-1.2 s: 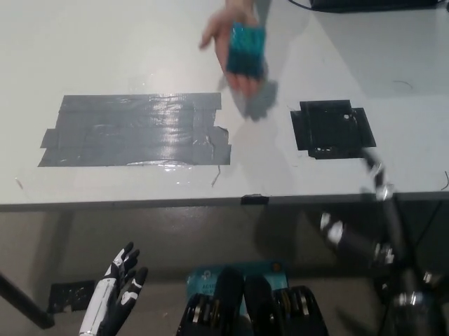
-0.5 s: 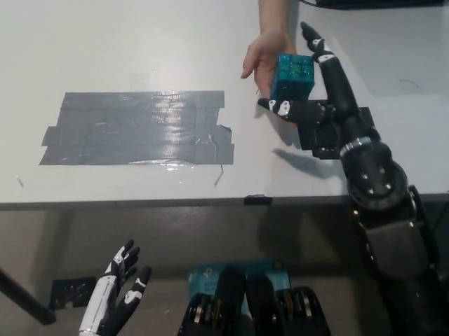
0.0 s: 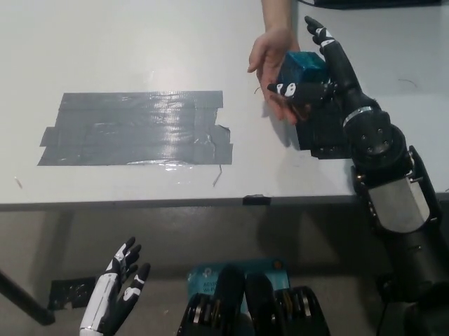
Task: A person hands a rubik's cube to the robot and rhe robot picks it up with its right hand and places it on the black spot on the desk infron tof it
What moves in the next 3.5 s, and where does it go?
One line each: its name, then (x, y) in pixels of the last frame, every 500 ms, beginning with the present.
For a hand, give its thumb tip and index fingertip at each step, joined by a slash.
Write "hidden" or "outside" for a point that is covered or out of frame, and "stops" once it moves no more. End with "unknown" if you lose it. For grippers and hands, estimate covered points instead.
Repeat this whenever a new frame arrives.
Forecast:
teal rubik's cube: (302, 77) (308, 71) (308, 70) (307, 77) (333, 64) (386, 29) (356, 94) (338, 114)
human hand: (250, 71)/(280, 118) (253, 60)/(276, 112) (255, 55)/(275, 108) (252, 52)/(261, 101) (257, 49)/(260, 81) outside outside outside
left robot hand: (147, 265)/(133, 238) (148, 260)/(136, 233) (150, 259)/(137, 231) (150, 255)/(137, 227) (150, 249)/(137, 221) (149, 247)/(136, 219) stops
right robot hand: (269, 87)/(307, 18) (275, 77)/(312, 8) (282, 72)/(309, 17) (295, 68)/(304, 44) (322, 51)/(345, 23) (374, 15)/(407, 0) (342, 87)/(366, 46) (327, 71)/(376, 15)

